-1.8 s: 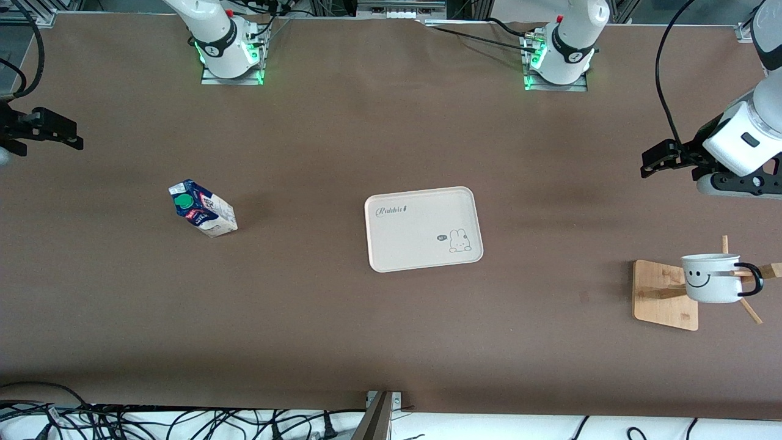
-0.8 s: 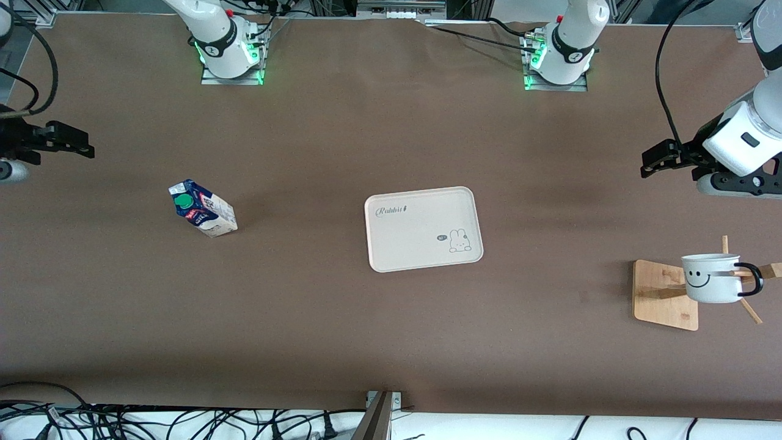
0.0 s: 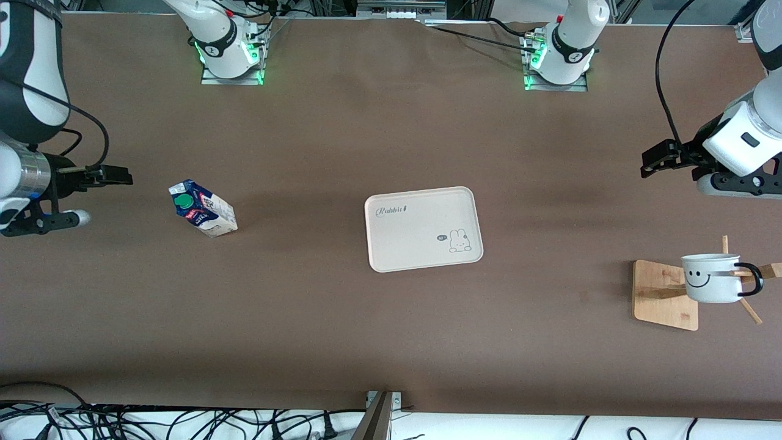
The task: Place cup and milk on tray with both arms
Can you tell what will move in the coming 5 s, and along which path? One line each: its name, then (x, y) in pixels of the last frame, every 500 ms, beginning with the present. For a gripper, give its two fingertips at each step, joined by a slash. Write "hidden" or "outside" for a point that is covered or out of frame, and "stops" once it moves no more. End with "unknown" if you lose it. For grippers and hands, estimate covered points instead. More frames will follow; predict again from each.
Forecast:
robot's right gripper: (87, 187)/(129, 181) (109, 196)/(148, 190) (132, 203)/(169, 195) (119, 199)/(160, 190) (135, 204)/(173, 195) (146, 207)/(183, 198) (159, 210)/(195, 200) (165, 210)/(200, 201) (166, 207)/(201, 198) (176, 203)/(198, 197) (179, 202)/(198, 197)

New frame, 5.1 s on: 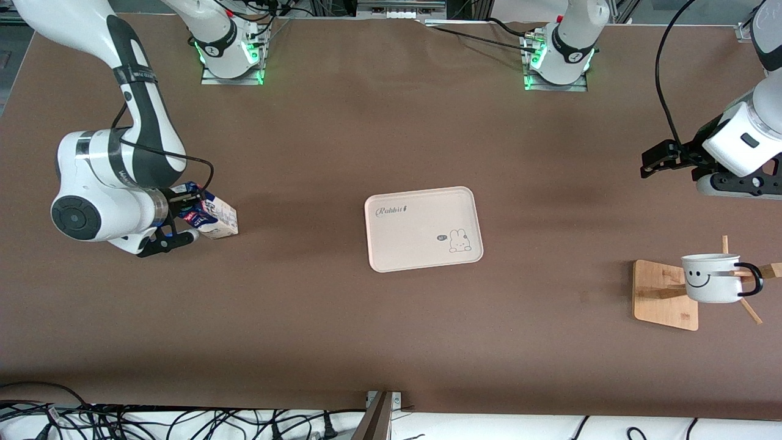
blue and white milk carton: (208, 211) (210, 202) (264, 199) (322, 193) (371, 187) (380, 189) (386, 191) (376, 193) (380, 200) (386, 203) (386, 208)
robot's left gripper: (645, 173)/(691, 175) (645, 173)/(691, 175) (649, 181)/(695, 183) (656, 216)/(699, 215) (646, 213)/(688, 213) (662, 233)/(709, 234) (662, 246)/(708, 246) (656, 257)/(701, 257) (669, 261)/(715, 260) (685, 266)/(705, 266) (691, 267)/(698, 267)
robot's right gripper: (181, 203)/(199, 198) (180, 190)/(200, 185) (236, 180)/(257, 175) (298, 166)/(320, 163) (357, 159)/(378, 158) (365, 165)/(385, 163) (369, 166)/(388, 163) (352, 175)/(371, 172) (360, 186)/(379, 182) (365, 188)/(383, 184) (366, 196)/(384, 192)

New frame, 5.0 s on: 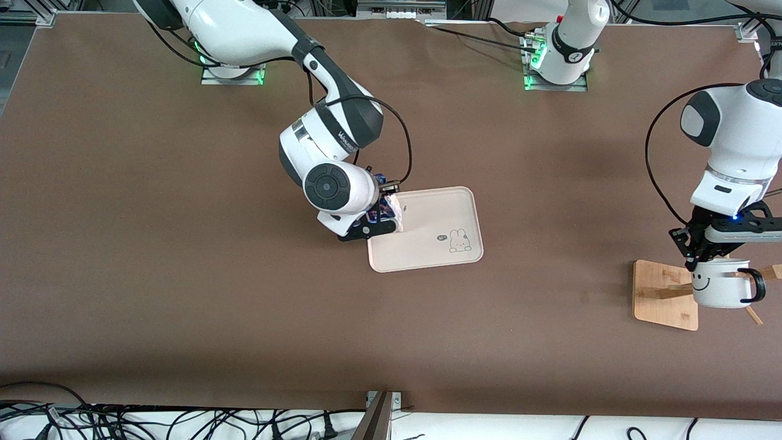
white smiley mug: (723, 284) (718, 285) (693, 280) (637, 263) hidden hidden hidden hidden hidden (462, 214) (462, 214)
robot's left gripper: (691, 267)/(698, 267) (689, 267)/(693, 267) (675, 268)/(679, 268) (628, 249)/(632, 250) (549, 206)/(552, 206) (470, 190)/(473, 190) (448, 192)/(451, 193) (442, 200)/(445, 200) (443, 210)/(450, 210) (440, 224)/(471, 221) (513, 210)/(553, 207)
robot's right gripper: (366, 196)/(384, 192) (358, 198)/(391, 192) (360, 194)/(396, 190) (345, 157)/(387, 158) (229, 159)/(276, 169) (119, 148)/(167, 166) (64, 161)/(122, 162) (60, 165)/(118, 163) (57, 167)/(115, 163) (38, 167)/(91, 163) (14, 147)/(68, 145)

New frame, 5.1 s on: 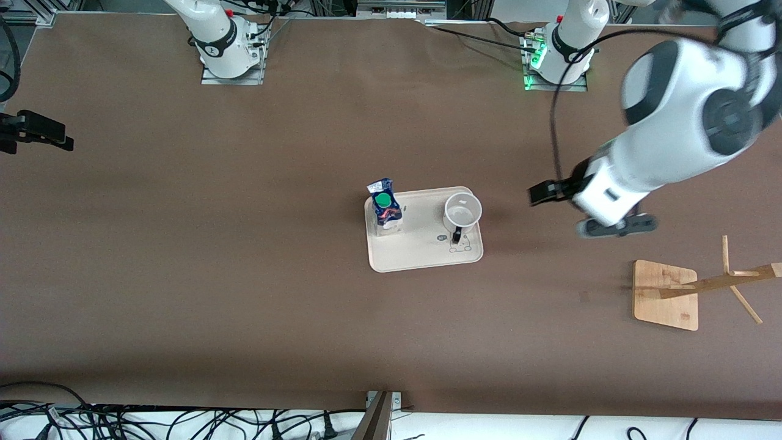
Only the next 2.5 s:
robot's left gripper: (533, 201)/(573, 198) (630, 170)/(673, 167) (648, 164)/(694, 162) (651, 164)/(697, 161) stops
robot's right gripper: (17, 148)/(70, 146) (42, 151)/(91, 148) (23, 158)/(77, 150) stops

